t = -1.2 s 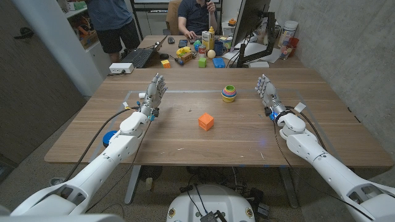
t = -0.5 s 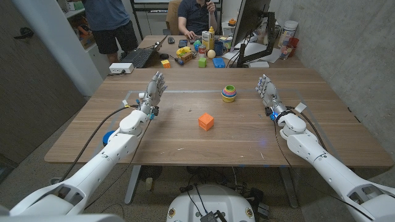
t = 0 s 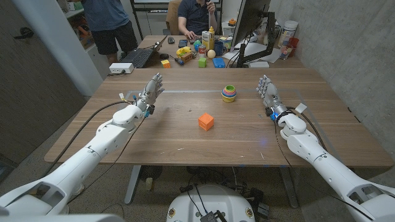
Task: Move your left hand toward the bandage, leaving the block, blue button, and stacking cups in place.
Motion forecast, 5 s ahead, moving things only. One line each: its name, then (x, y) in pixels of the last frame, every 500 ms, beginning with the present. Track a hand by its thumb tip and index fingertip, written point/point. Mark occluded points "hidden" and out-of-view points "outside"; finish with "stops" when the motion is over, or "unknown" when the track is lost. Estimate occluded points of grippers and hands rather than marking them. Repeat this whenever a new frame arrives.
left robot hand: (154, 78)/(159, 73) (150, 79)/(155, 76) (146, 80)/(152, 78) (141, 81)/(149, 80) (136, 81)/(144, 82) (133, 79)/(141, 83) (132, 77)/(140, 83) (132, 79)/(140, 85) (134, 81)/(141, 87) (136, 84)/(141, 90) (137, 87)/(141, 93)
right robot hand: (267, 80)/(265, 75) (268, 81)/(266, 76) (269, 81)/(266, 77) (270, 82)/(267, 78) (273, 85)/(271, 80) (278, 89)/(275, 84) (281, 92)/(279, 88) (283, 94)/(281, 90) stops

